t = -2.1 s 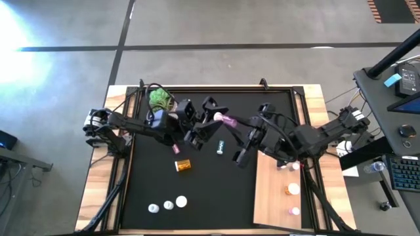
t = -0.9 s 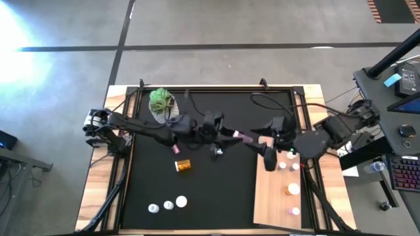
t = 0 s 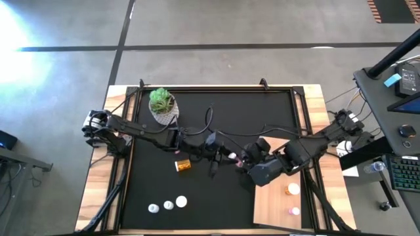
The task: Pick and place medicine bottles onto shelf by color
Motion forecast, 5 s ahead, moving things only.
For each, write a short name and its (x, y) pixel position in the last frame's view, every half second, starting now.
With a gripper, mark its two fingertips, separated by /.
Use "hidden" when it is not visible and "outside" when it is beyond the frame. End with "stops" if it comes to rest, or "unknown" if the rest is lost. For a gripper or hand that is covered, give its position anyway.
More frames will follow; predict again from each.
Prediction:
pink bottle with white cap: (236, 160) (236, 161) (237, 160) (244, 148) (247, 139) (241, 142) (241, 141) (231, 160) (223, 177) (221, 183) (220, 185)
left gripper: (237, 157)/(235, 163) (238, 159)/(236, 165) (238, 158)/(236, 163) (243, 143)/(241, 153) (243, 134)/(243, 146) (243, 135)/(241, 145) (243, 139)/(241, 144) (233, 158)/(231, 164) (225, 175)/(221, 180) (223, 180)/(218, 185) (222, 182)/(217, 187)
right gripper: (241, 156)/(236, 168) (240, 157)/(236, 168) (240, 157)/(236, 167) (248, 146)/(242, 155) (250, 139)/(243, 146) (246, 140)/(239, 148) (249, 139)/(237, 148) (246, 151)/(239, 158) (239, 162)/(235, 170) (219, 174)/(215, 186) (220, 179)/(216, 188)

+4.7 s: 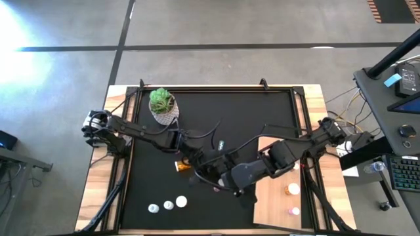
pink bottle with white cap: (219, 185) (220, 185) (231, 187) (255, 193) hidden hidden hidden (291, 209) (287, 209) (284, 208) hidden
left gripper: (222, 182)/(217, 187) (222, 182)/(217, 187) (231, 174)/(222, 187) (230, 173)/(224, 184) (229, 173)/(224, 184) (230, 170)/(227, 181) (233, 163)/(232, 174) (238, 155)/(238, 165) stops
right gripper: (219, 178)/(214, 189) (220, 180)/(217, 188) (231, 184)/(227, 191) (259, 192)/(256, 199) (286, 208)/(283, 216) (295, 213)/(291, 220) (295, 209)/(291, 216) (291, 205)/(288, 212) (287, 205)/(284, 212) (284, 204)/(281, 212) (282, 204)/(280, 212)

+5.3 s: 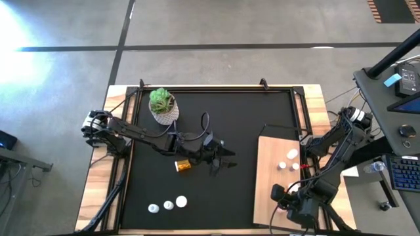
left gripper: (236, 154)/(237, 165) (236, 154)/(237, 165) (236, 154)/(237, 165) (236, 154)/(237, 165) (236, 154)/(237, 165) (222, 155)/(224, 165) (188, 168)/(182, 176) (176, 184)/(168, 191) (164, 201)/(154, 206) (159, 206)/(151, 210) (166, 196)/(159, 200)
right gripper: (282, 205)/(280, 212) (282, 205)/(280, 212) (282, 204)/(280, 213) (282, 203)/(280, 214) (283, 199)/(282, 212) (278, 173)/(276, 185) (270, 147)/(265, 159) (269, 146)/(264, 158) stops

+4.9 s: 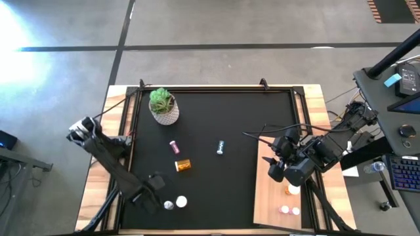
white medicine bottle: hidden (187, 168) (218, 143) (210, 138) (210, 137) (211, 137) (212, 137) hidden hidden (211, 137) (209, 138)
left gripper: (159, 204)/(153, 208) (191, 166)/(185, 170) (222, 141)/(215, 145) (214, 137)/(207, 140) (214, 137)/(208, 140) (216, 136)/(208, 139) (214, 133)/(204, 139) (205, 129)/(195, 135) (195, 124)/(185, 130) stops
right gripper: (268, 145)/(262, 157) (268, 145)/(262, 157) (267, 144)/(262, 155) (265, 137)/(260, 150) (264, 134)/(258, 146) (263, 134)/(258, 147) (246, 132)/(242, 144) (226, 131)/(222, 141) (207, 130)/(202, 138) (210, 133)/(209, 142) (210, 133)/(211, 142)

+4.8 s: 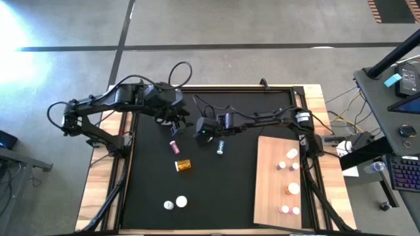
white medicine bottle: (210, 138) (207, 140) (207, 140) (207, 138) (210, 137) (213, 136) (216, 119) (218, 121) (219, 121) (221, 121) (242, 129)
left gripper: (194, 124)/(184, 130) (192, 128)/(182, 134) (206, 138)/(198, 145) (210, 134)/(202, 142) (210, 134)/(205, 141) (210, 133)/(209, 140) (214, 117)/(214, 125) (217, 118)/(217, 126) stops
right gripper: (209, 134)/(209, 142) (211, 132)/(214, 143) (222, 125)/(224, 134) (230, 123)/(232, 134) (231, 124)/(232, 134) (231, 125)/(232, 134) (227, 116)/(232, 129) (223, 114)/(223, 127) (219, 117)/(219, 127) (221, 117)/(221, 126) (241, 125)/(241, 133)

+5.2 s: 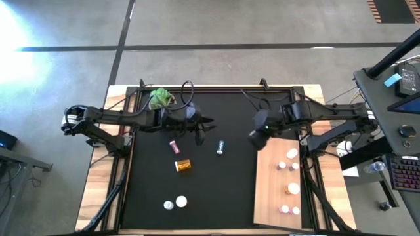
white medicine bottle: (255, 134) hidden hidden hidden hidden hidden (280, 163) stops
left gripper: (214, 120)/(217, 127) (211, 121)/(213, 128) (210, 121)/(213, 128) (210, 121)/(213, 128) (210, 121)/(213, 128) (210, 121)/(213, 128) (210, 121)/(213, 128) (210, 121)/(213, 128) (201, 133)/(200, 140) (188, 152)/(183, 159) (171, 184)/(165, 187)
right gripper: (255, 130)/(255, 138) (265, 144)/(267, 151) (276, 155)/(279, 162) (278, 159)/(282, 165) (277, 160)/(282, 166) (277, 160)/(282, 166) (276, 160)/(282, 167) (275, 159)/(282, 168) (270, 153)/(276, 163) (264, 149)/(269, 159) (262, 150)/(266, 161)

